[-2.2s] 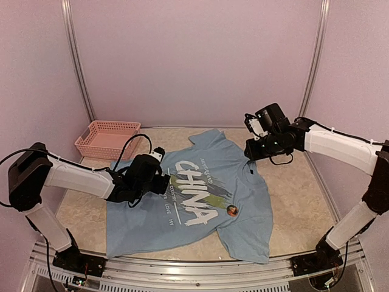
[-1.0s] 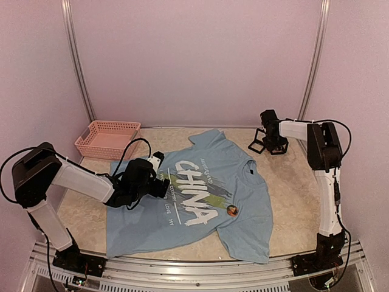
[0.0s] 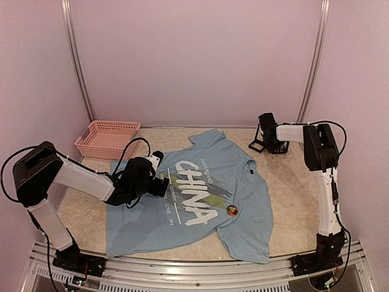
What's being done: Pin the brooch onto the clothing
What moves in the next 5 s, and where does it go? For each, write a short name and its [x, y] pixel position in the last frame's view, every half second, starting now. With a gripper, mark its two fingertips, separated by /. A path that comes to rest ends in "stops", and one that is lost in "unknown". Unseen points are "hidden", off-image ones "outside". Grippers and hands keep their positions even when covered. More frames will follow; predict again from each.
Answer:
round brooch with white back: hidden hidden hidden hidden hidden hidden [282, 148] [274, 140] [219, 143] [193, 146] [191, 147]
robot's left gripper: [148, 171]/[168, 180] [149, 171]/[168, 180] [149, 171]/[169, 180] [149, 171]/[169, 180] [150, 171]/[169, 180] [150, 171]/[169, 180] [150, 171]/[170, 180] [154, 166]/[174, 176] [171, 147]/[187, 169] [178, 140]/[184, 159] [183, 143]/[184, 145]
robot's right gripper: [274, 146]/[280, 142] [278, 147]/[280, 144] [281, 150]/[283, 147] [281, 150]/[284, 145] [282, 148]/[284, 146] [285, 147]/[285, 147] [285, 136]/[285, 136] [269, 123]/[269, 123] [211, 121]/[211, 121] [199, 147]/[199, 147] [198, 145]/[198, 145]

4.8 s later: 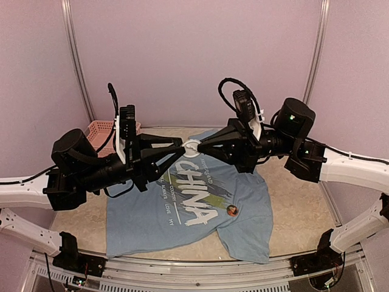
round brooch with white back: [191, 148] [191, 143] [190, 147] [192, 156] [193, 161] [192, 157] [190, 154] stops
robot's left gripper: [182, 141]/[184, 148] [187, 145]/[187, 147] [186, 151]/[186, 151] [188, 162]/[188, 162] [189, 165]/[189, 165] [184, 161]/[187, 170] [180, 153]/[183, 160] [183, 155]/[183, 155] stops
robot's right gripper: [198, 148]/[198, 148] [198, 142]/[198, 142] [210, 155]/[205, 122] [204, 150]/[203, 139] [198, 158]/[197, 153] [195, 162]/[195, 162] [197, 150]/[197, 150] [195, 151]/[195, 151] [196, 163]/[190, 146] [191, 158]/[188, 151] [189, 158]/[186, 152]

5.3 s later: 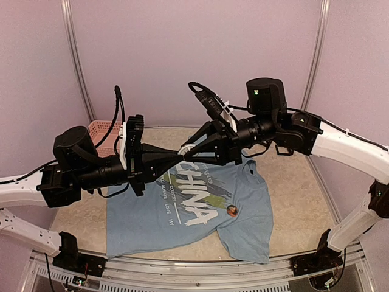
round brooch with white back: [188, 151] [184, 155] [182, 155] [182, 154] [191, 159] [220, 174] [228, 180] [230, 187] [226, 197] [221, 204] [219, 207]
robot's left gripper: [183, 157]/[183, 157] [177, 159]/[177, 160] [176, 159]/[176, 159] [176, 158]/[176, 158] [170, 143]/[180, 159] [182, 186]/[193, 199] [216, 204]/[220, 218] [216, 214]/[217, 214] [216, 213]/[216, 213] stops
robot's right gripper: [185, 157]/[183, 149] [206, 179]/[197, 159] [194, 158]/[192, 148] [187, 154]/[186, 149] [188, 152]/[188, 152] [229, 180]/[229, 180] [233, 183]/[233, 183] [233, 185]/[233, 185] [229, 197]/[229, 197] [224, 206]/[224, 206] [222, 206]/[223, 206]

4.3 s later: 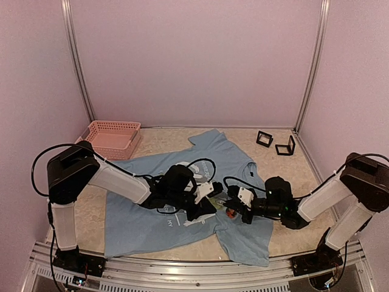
round brooch with white back: [221, 203] [220, 206] [219, 209] [218, 213] [217, 215] [217, 215] [217, 215] [216, 214] stops
robot's left gripper: [215, 211]/[215, 211] [215, 211]/[215, 211] [215, 211]/[215, 211] [215, 212]/[215, 213] [211, 205]/[213, 211] [207, 208]/[208, 214] [212, 208]/[212, 214] [213, 214]/[213, 215] [212, 214]/[212, 214] [210, 215]/[210, 215] [211, 210]/[211, 210]
robot's right gripper: [224, 204]/[224, 204] [223, 205]/[223, 205] [222, 209]/[222, 209] [222, 213]/[222, 213] [219, 217]/[219, 217] [220, 217]/[220, 217] [219, 216]/[219, 216] [219, 216]/[219, 215] [220, 219]/[221, 212] [222, 220]/[223, 214] [221, 215]/[223, 208]

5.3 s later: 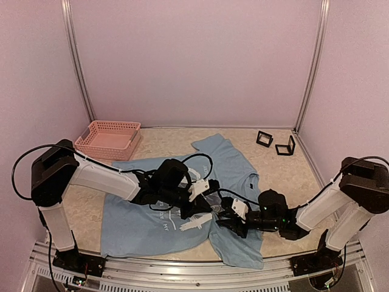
robot's left gripper: [211, 210]/[211, 210] [210, 211]/[210, 211] [209, 212]/[209, 212] [209, 214]/[209, 215] [208, 215]/[208, 215] [208, 215]/[208, 215] [208, 214]/[208, 214] [209, 211]/[209, 211] [209, 211]/[209, 212] [208, 213]/[208, 213] [205, 215]/[206, 227]
robot's right gripper: [216, 222]/[219, 216] [214, 216]/[214, 216] [216, 215]/[216, 215] [217, 217]/[221, 206] [213, 221]/[216, 209] [209, 217]/[211, 208] [210, 214]/[211, 210] [212, 211]/[212, 208] [213, 212]/[216, 205] [221, 209]/[224, 198] [229, 199]/[235, 190]

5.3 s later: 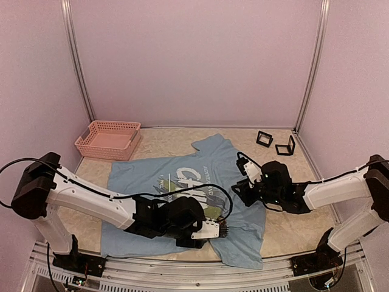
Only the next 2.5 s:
round brooch with white back: hidden hidden [216, 206] [216, 206] [217, 208] [219, 214]
light blue printed T-shirt: [189, 201] [192, 197] [196, 192] [196, 191] [196, 192] [198, 196]
robot's left gripper: [206, 223]/[205, 240] [156, 186]/[167, 192] [150, 176]/[162, 180] [140, 180]/[154, 184] [136, 206]/[150, 209] [128, 195]/[149, 198]
robot's right gripper: [232, 188]/[237, 184] [245, 189]/[247, 189] [250, 174]/[253, 173] [247, 174]/[250, 173] [252, 203]/[255, 203] [252, 192]/[268, 191]

